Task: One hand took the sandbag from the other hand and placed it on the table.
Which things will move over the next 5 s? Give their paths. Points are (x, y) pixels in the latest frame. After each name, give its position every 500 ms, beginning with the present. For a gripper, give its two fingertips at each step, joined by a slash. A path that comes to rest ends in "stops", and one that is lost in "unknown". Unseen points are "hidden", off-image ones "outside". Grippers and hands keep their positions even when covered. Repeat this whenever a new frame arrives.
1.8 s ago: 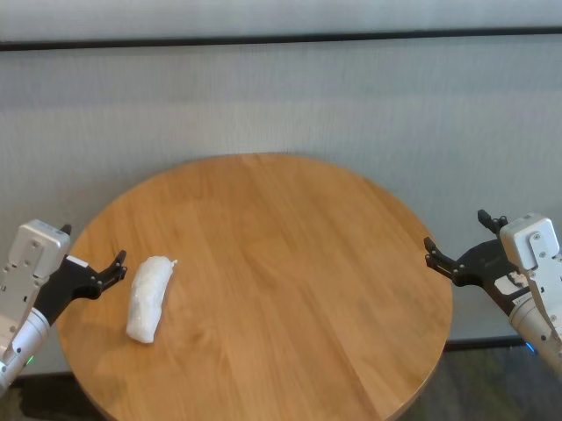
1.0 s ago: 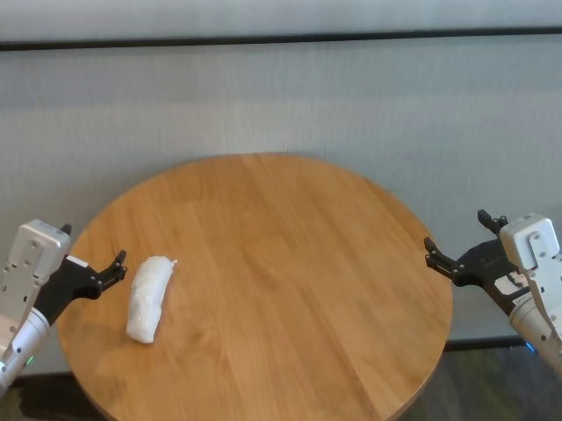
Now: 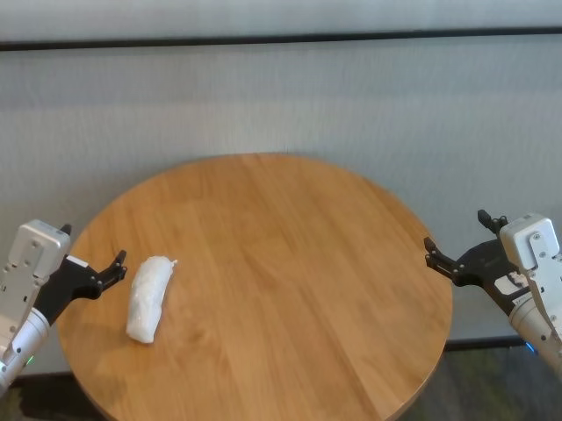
robot's left gripper: (70, 214)/(121, 240) (71, 215)/(122, 241) (76, 227)/(125, 253) (94, 247)/(140, 272) (107, 263)/(152, 286) (108, 271)/(154, 293) (113, 277)/(159, 297) (117, 284)/(163, 302) (116, 290)/(162, 307) stops

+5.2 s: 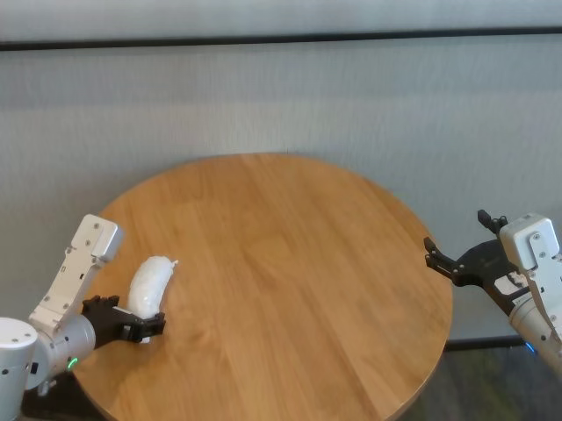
white sandbag: (148, 298) (147, 295) (148, 292) (149, 291) (150, 291) (150, 291) (150, 291) (152, 289) (158, 277) (173, 266) (187, 254)
robot's left gripper: (119, 289)/(161, 306) (124, 291)/(156, 304) (128, 293)/(152, 302) (130, 294)/(150, 302) (131, 294)/(149, 302) (131, 294)/(149, 301) (131, 294)/(149, 301) (132, 291)/(150, 298) (138, 281)/(155, 289) (149, 272)/(166, 280) (162, 260)/(179, 270)

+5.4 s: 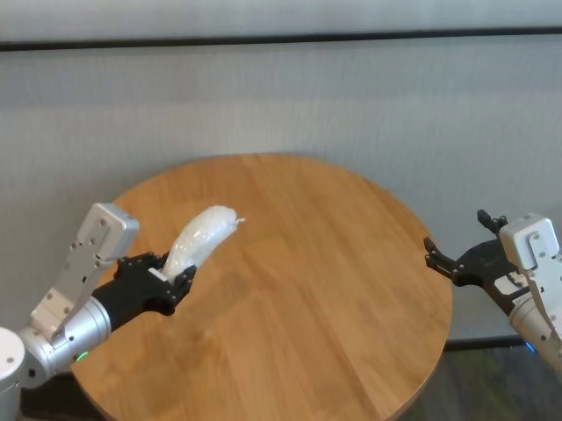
white sandbag: (198, 244) (217, 225) (236, 207) (261, 192) (277, 191) (291, 195) (299, 193) (293, 189) stops
robot's left gripper: (176, 246)/(193, 258) (194, 226)/(211, 240) (212, 205)/(229, 220) (234, 188)/(251, 205) (252, 186)/(268, 203) (265, 188)/(281, 207) (273, 186)/(288, 206) (272, 183)/(287, 203) stops

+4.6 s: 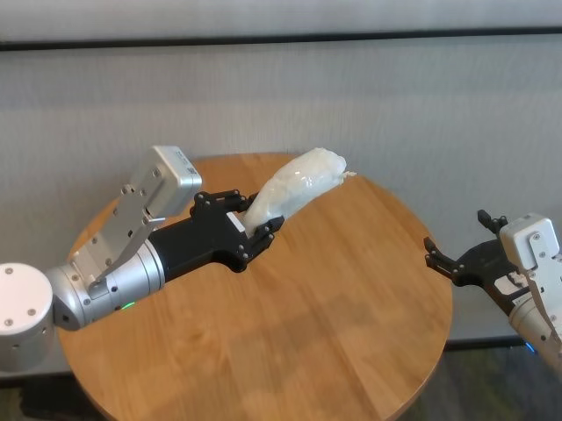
robot's right gripper: (427, 237)/(475, 212) (427, 237)/(475, 212) (423, 239)/(470, 214) (407, 245)/(453, 219) (390, 249)/(434, 221) (376, 249)/(419, 219) (357, 250)/(397, 216) (341, 243)/(377, 205) (333, 221)/(363, 189) (321, 211)/(344, 185) (315, 200)/(334, 180)

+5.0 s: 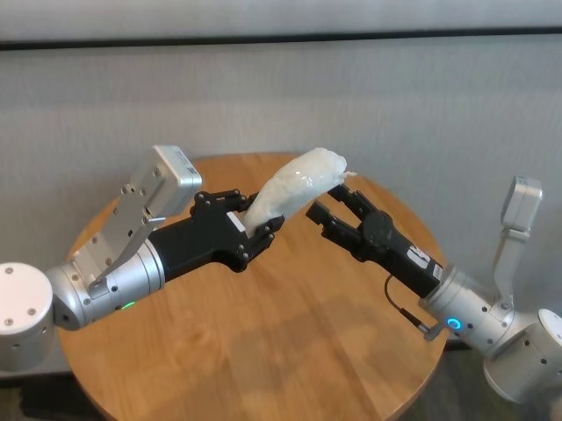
robot's right gripper: (315, 200)/(334, 180) (310, 185)/(328, 172) (305, 179)/(321, 171) (294, 172)/(310, 165) (283, 169)/(299, 163) (280, 169)/(296, 163) (282, 168)/(295, 163) (283, 167)/(294, 163) stops

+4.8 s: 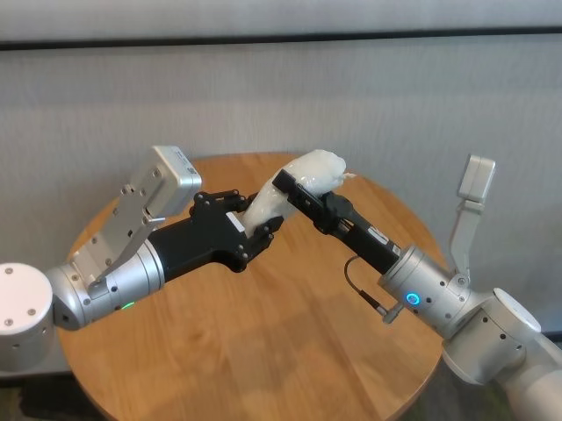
white sandbag: (292, 190) (292, 192) (291, 194) (290, 196) (291, 198) (298, 197) (305, 199) (317, 212) (334, 227) (358, 236) (393, 247)
robot's left gripper: (270, 183)/(285, 202) (270, 182)/(285, 202) (267, 178)/(289, 206) (262, 171)/(295, 213) (258, 168)/(298, 218) (243, 159)/(287, 207) (206, 145)/(257, 183) (181, 152)/(235, 181) (150, 156)/(208, 179) (127, 161)/(187, 182) (127, 161)/(186, 182)
robot's right gripper: (282, 169)/(292, 165) (281, 170)/(291, 166) (280, 172)/(290, 169) (280, 173)/(290, 170) (281, 174)/(292, 171) (287, 172)/(299, 169) (295, 172)/(308, 170) (303, 186)/(317, 183) (318, 203)/(334, 198) (342, 215)/(359, 210) (371, 225)/(389, 219)

